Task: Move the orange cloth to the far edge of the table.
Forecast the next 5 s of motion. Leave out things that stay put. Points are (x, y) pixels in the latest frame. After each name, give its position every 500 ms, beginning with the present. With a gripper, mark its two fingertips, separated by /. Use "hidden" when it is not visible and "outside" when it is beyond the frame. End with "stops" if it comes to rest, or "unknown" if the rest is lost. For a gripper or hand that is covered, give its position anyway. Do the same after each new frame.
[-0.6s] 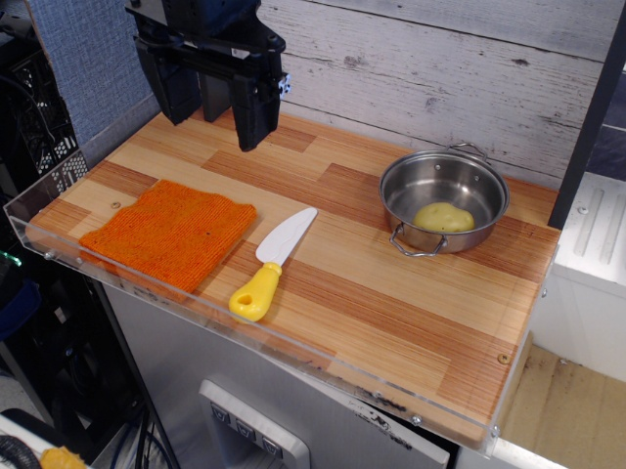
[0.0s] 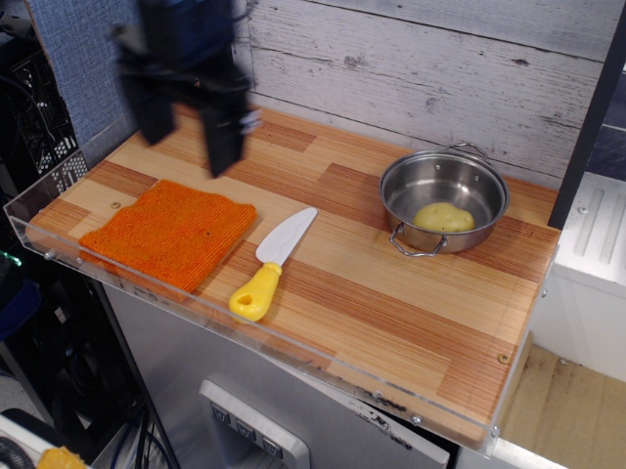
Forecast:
orange cloth: (169, 235) (169, 235) (169, 235) (169, 235) (169, 235) (169, 235) (180, 215) (194, 190) (222, 156) (260, 147) (294, 169)
black robot gripper: (156, 141)/(221, 174) (137, 178)/(200, 206) (118, 215)/(179, 238) (125, 221)/(181, 247) (130, 230)/(184, 259) (133, 240)/(183, 267) (147, 221)/(195, 245) (162, 196)/(211, 218) (192, 164)/(238, 182) (229, 151)/(274, 170) (251, 145)/(302, 164)

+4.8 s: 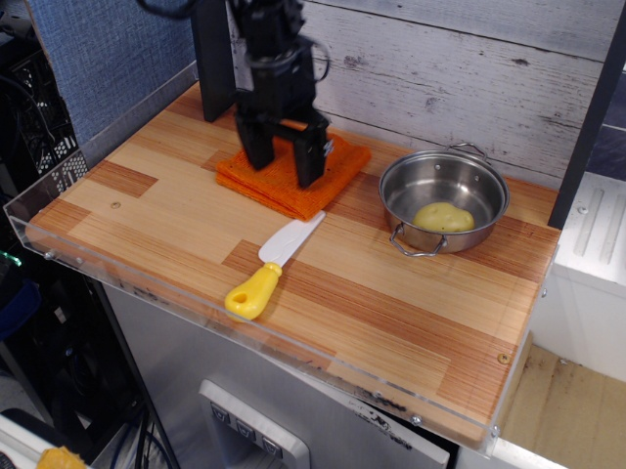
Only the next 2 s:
black robot gripper: (260, 167)/(308, 186) (236, 112)/(292, 131) (213, 56)/(275, 77) (196, 23)/(264, 45) (205, 78)/(270, 102)

